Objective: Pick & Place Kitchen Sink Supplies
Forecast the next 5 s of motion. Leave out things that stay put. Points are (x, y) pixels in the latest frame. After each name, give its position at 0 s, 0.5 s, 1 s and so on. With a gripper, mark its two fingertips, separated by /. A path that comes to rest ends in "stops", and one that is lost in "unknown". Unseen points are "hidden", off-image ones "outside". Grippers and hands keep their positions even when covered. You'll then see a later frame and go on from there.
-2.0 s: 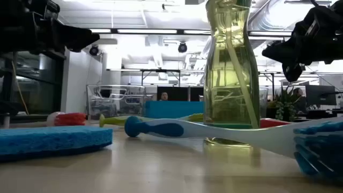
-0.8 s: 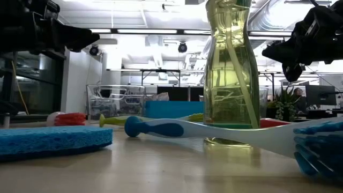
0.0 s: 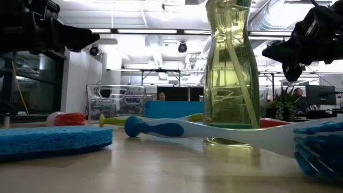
robot's right gripper: (263, 53)/(263, 53) (263, 53)/(263, 53) (263, 53)/(263, 53) (263, 52)/(263, 52) (268, 43)/(268, 43) (270, 34)/(269, 38) (289, 29)/(290, 34) (314, 28)/(315, 32) (342, 16)/outside outside outside

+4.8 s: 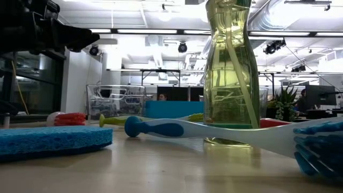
robot's left gripper: (100, 38)/(93, 34) (100, 38)/(93, 34) (100, 38)/(93, 34) (100, 38)/(93, 34) (100, 38)/(93, 34) (100, 38)/(93, 34) (100, 38)/(93, 34) (100, 38)/(93, 34) (100, 39)/(93, 35) (100, 44)/(93, 40) (100, 46)/(92, 43)

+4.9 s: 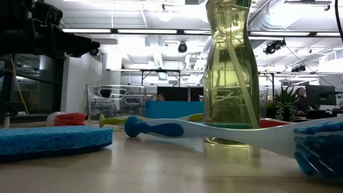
robot's right gripper: outside outside outside outside outside outside/(253, 4) (217, 34)/(224, 36) (205, 60)/(214, 61) (204, 71)/(213, 72) (206, 76)/(215, 77) (205, 78)/(214, 79)

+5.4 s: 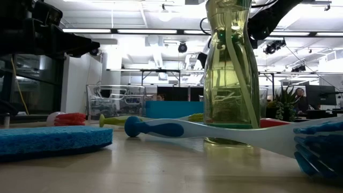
robot's right gripper: (204, 79)/(213, 80) (202, 81)/(210, 82) (201, 82)/(212, 83) (205, 75)/(217, 78) (222, 70)/(233, 72) (218, 68)/(229, 71) (207, 74)/(218, 77) (206, 75)/(219, 78) (213, 75)/(226, 77) (219, 65)/(230, 69) (232, 54)/(238, 64)

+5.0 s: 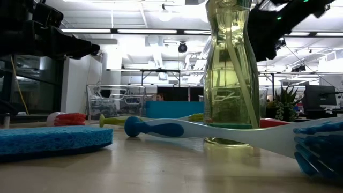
yellow dish soap bottle: (231, 71) (231, 71) (229, 71) (226, 70) (226, 66) (225, 61) (225, 56) (236, 46) (247, 36) (251, 32) (249, 38)
robot's right gripper: (230, 55)/(237, 65) (262, 42)/(249, 58) (276, 42)/(251, 58) (237, 29)/(217, 52) (202, 15)/(193, 43) (186, 14)/(187, 33) (177, 8)/(184, 23) (196, 7)/(209, 15) (217, 6)/(228, 12) (220, 11)/(231, 15) (220, 19)/(232, 23)

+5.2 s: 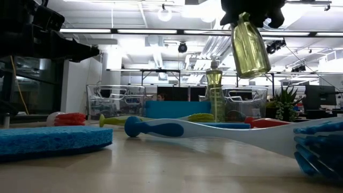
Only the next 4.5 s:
yellow dish soap bottle: (249, 40) (247, 45) (248, 50) (252, 57) (244, 70) (235, 81) (238, 86) (244, 88) (246, 90) (237, 95)
clear plastic bin: (234, 105) (234, 105) (234, 105) (234, 105) (234, 105) (234, 105) (234, 105) (236, 105) (240, 106) (241, 106)
robot's right gripper: (221, 23)/(233, 27) (225, 28)/(237, 31) (222, 30)/(234, 32) (231, 39)/(242, 41) (224, 51)/(234, 53) (210, 60)/(219, 62) (217, 65)/(226, 67) (226, 68)/(236, 70) (229, 71)/(239, 72) (221, 77)/(231, 79)

